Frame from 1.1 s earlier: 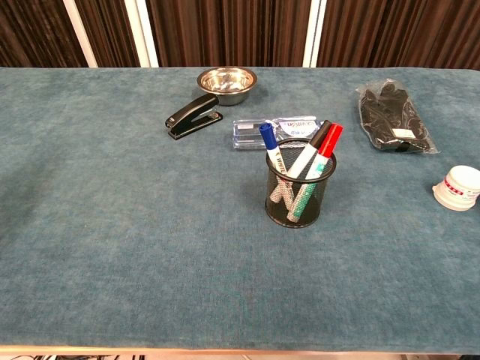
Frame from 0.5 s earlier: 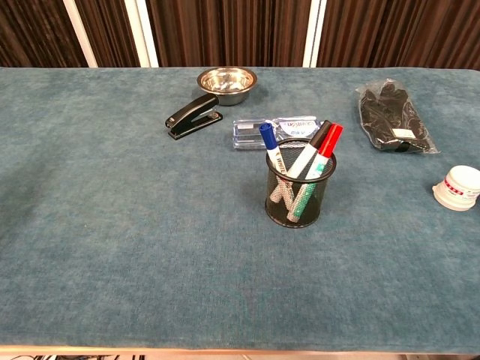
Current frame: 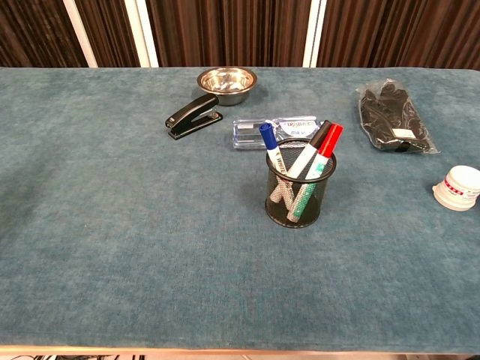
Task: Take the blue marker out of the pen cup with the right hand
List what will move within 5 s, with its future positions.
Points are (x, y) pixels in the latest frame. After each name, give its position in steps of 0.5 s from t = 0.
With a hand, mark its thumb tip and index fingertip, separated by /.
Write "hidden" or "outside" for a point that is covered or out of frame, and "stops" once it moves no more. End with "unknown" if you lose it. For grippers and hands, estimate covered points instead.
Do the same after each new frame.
right robot hand: outside outside (440, 139)/(400, 74) (347, 143)/(304, 86) (289, 156)/(263, 121) (277, 165)/(262, 138) (274, 160)/(264, 140) (276, 158)/(269, 141) (271, 156)/(268, 140) stops

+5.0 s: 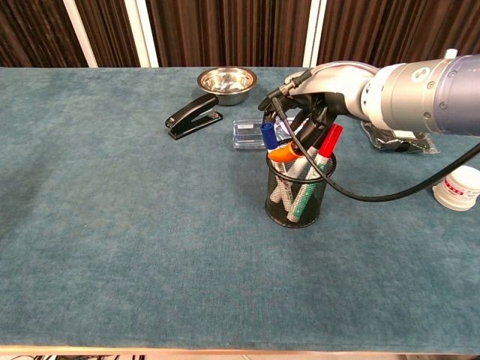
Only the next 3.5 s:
blue-capped white marker: (279, 167) (279, 156) (293, 103) (346, 30) (399, 101) (386, 150) (354, 169) (348, 170)
right robot hand: (270, 155)/(269, 140) (273, 143)/(270, 128) (292, 84)/(287, 70) (348, 0)/(345, 0) (397, 83)/(393, 71) (381, 139)/(376, 130) (391, 129)/(368, 82) outside

